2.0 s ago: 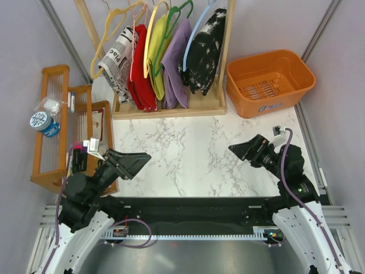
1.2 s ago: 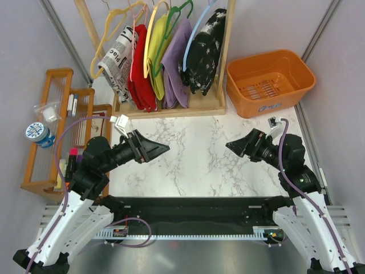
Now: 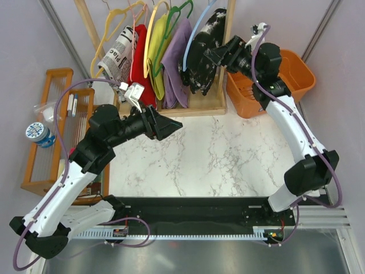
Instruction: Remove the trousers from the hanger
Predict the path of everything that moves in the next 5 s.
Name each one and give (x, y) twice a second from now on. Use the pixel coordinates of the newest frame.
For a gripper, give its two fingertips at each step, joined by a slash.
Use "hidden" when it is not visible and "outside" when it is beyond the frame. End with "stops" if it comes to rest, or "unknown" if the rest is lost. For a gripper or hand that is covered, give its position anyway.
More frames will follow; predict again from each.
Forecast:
black and white patterned trousers: (203, 54) (202, 53) (200, 53) (202, 53) (201, 54) (188, 58) (197, 84) (200, 114) (197, 142) (196, 164) (198, 164)
light blue hanger: (199, 31) (199, 31) (197, 31) (198, 31) (199, 29) (187, 31) (198, 58) (202, 92) (196, 128) (192, 154) (191, 155)
robot's left gripper: (172, 120)/(181, 124) (160, 130)/(168, 136) (152, 137)/(159, 143) (149, 142)/(156, 149) (150, 142)/(157, 148) (151, 142)/(157, 147) (150, 145)/(156, 153) (170, 145)/(172, 150) (177, 146)/(180, 148) (183, 147)/(186, 147) (191, 148)/(197, 148)
robot's right gripper: (206, 53)/(216, 59) (186, 35)/(196, 38) (180, 36)/(188, 38) (182, 33)/(184, 34) (187, 29)/(188, 30) (173, 29)/(174, 30) (179, 58)/(179, 59) (189, 112)/(189, 112) (189, 166)/(190, 166) (183, 174)/(184, 174) (180, 179)/(181, 179)

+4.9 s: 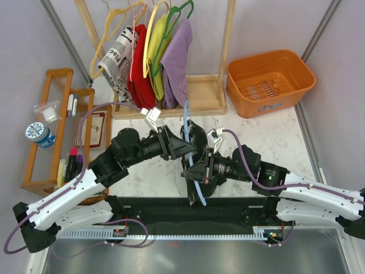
black and white patterned trousers: (200, 163) (193, 168) (180, 168) (152, 169) (138, 169) (135, 169) (140, 166) (145, 164) (148, 164) (149, 165) (148, 171)
light blue hanger: (192, 154) (189, 158) (172, 155) (147, 151) (131, 150) (129, 150) (132, 149) (135, 147) (137, 147) (132, 150) (128, 154)
robot's left gripper: (190, 146)/(195, 147) (192, 146)/(196, 147) (190, 148)/(190, 148) (164, 146)/(164, 146) (149, 142)/(149, 142) (142, 135)/(142, 135) (147, 136)/(147, 136) (150, 134)/(150, 134) (148, 132)/(148, 132) (143, 133)/(143, 133) (138, 138)/(138, 138)
robot's right gripper: (181, 174)/(182, 174) (181, 180)/(181, 180) (184, 178)/(189, 173) (190, 183)/(200, 170) (179, 209)/(184, 189) (162, 203)/(170, 181) (159, 196)/(170, 175) (163, 185)/(171, 173) (164, 175)/(167, 171) (168, 169)/(168, 169) (168, 164)/(168, 164)

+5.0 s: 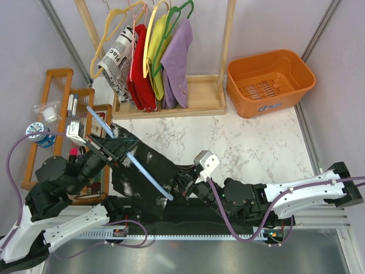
black and white patterned trousers: (148, 171) (149, 172) (147, 167) (146, 157) (149, 145) (169, 126) (197, 123) (214, 135) (247, 98) (270, 69) (278, 56)
light blue hanger: (128, 154) (128, 159) (123, 156) (117, 151) (116, 151) (116, 155) (112, 164) (112, 166) (117, 168) (120, 168) (118, 159)
robot's left gripper: (138, 138)/(138, 138) (137, 144)/(137, 144) (134, 142)/(134, 142) (125, 138)/(125, 138) (123, 140)/(123, 140) (126, 143)/(126, 143) (128, 153)/(128, 153) (126, 155)/(126, 155) (134, 158)/(134, 158) (138, 158)/(138, 158) (137, 152)/(137, 152)
robot's right gripper: (168, 165)/(168, 165) (171, 158)/(171, 158) (172, 157)/(172, 157) (169, 145)/(169, 145) (176, 134)/(176, 134) (191, 108)/(191, 108) (219, 96)/(219, 96) (226, 123)/(226, 123) (263, 83)/(263, 83) (298, 40)/(298, 40) (295, 33)/(295, 33)

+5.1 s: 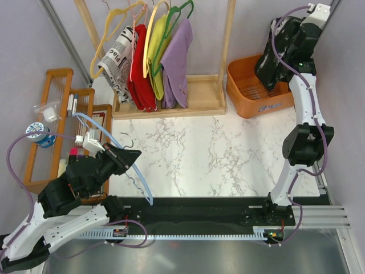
black and white patterned trousers: (279, 53) (281, 61) (263, 71) (250, 75) stops
light blue hanger: (117, 156) (118, 155) (119, 156) (123, 158) (124, 160) (128, 160) (130, 160) (129, 163) (134, 164) stops
robot's left gripper: (139, 151)/(139, 151) (141, 151)/(141, 151) (142, 151)/(142, 151) (145, 153)/(145, 153) (145, 155)/(145, 155) (153, 155)/(153, 155) (151, 154)/(151, 154) (146, 154)/(146, 154) (151, 156)/(151, 156) stops
robot's right gripper: (301, 29)/(301, 29) (302, 42)/(302, 42) (275, 65)/(275, 65) (249, 77)/(251, 77) (247, 82)/(260, 83) (253, 86)/(270, 89) (198, 138)/(211, 134) (171, 220)/(176, 208) (156, 213)/(167, 200) (162, 199)/(169, 192) (163, 195)/(165, 194)

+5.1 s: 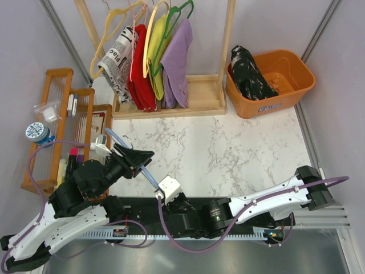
light blue hanger: (137, 163) (159, 148) (197, 120) (209, 82) (209, 47) (211, 28) (214, 27) (214, 28) (218, 31) (219, 31) (226, 30)
robot's left gripper: (150, 158)/(153, 152) (147, 161)/(150, 155) (147, 162)/(150, 158) (147, 162)/(151, 159) (145, 162)/(149, 159) (145, 161)/(149, 159) (147, 161)/(151, 158) (148, 161)/(153, 159) (151, 162)/(155, 159) (155, 162)/(160, 159) (158, 163)/(164, 160)
robot's right gripper: (162, 197)/(163, 195) (175, 186)/(177, 185) (207, 151)/(209, 151) (212, 109)/(214, 109) (213, 75)/(215, 75) (214, 59)/(216, 59) (219, 57)/(220, 57) (220, 59)/(222, 59) (224, 59)/(226, 59) (226, 61)/(227, 61) (227, 86)/(249, 86)

